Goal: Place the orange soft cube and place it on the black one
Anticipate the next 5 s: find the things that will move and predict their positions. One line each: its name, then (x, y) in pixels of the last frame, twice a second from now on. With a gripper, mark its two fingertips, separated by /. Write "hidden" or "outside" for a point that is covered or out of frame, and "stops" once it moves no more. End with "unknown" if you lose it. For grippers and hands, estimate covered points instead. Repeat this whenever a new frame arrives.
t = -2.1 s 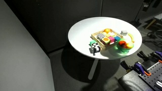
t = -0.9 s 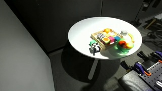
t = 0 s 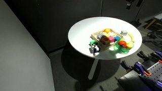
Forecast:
gripper: (138, 7)/(128, 10) (131, 11)/(121, 14) (129, 11)/(119, 14) (128, 12)/(119, 15) (123, 19)/(115, 22) (119, 24)/(112, 27) (115, 28)/(108, 32) (112, 32)/(106, 35) (111, 35)/(105, 38) (110, 37)/(104, 40) (110, 39)/(104, 42)

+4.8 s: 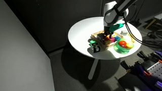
colorful soft cube with orange circle: (106, 41) (106, 41) (106, 40) (106, 40) (106, 39) (105, 40) (104, 40) (103, 40) (101, 41) (99, 42) (98, 42)
gripper: (110, 38)/(104, 41) (110, 39)/(104, 42) (109, 39)/(104, 42) (108, 40)/(105, 41) (109, 37)/(106, 38) (108, 35)/(106, 37) (107, 36)/(104, 37) (105, 37)/(103, 39) (103, 38)/(101, 39) (101, 39)/(99, 40) (100, 40)/(98, 41)

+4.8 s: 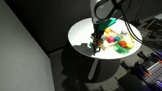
gripper: (100, 39)/(98, 41) (100, 40)/(98, 42) (102, 38)/(96, 42) (103, 37)/(96, 41) (102, 36)/(95, 40) (102, 34)/(95, 37) (105, 30)/(98, 32) (110, 26)/(102, 28) (116, 23)/(108, 26) (123, 21)/(114, 24) (131, 18)/(121, 22)

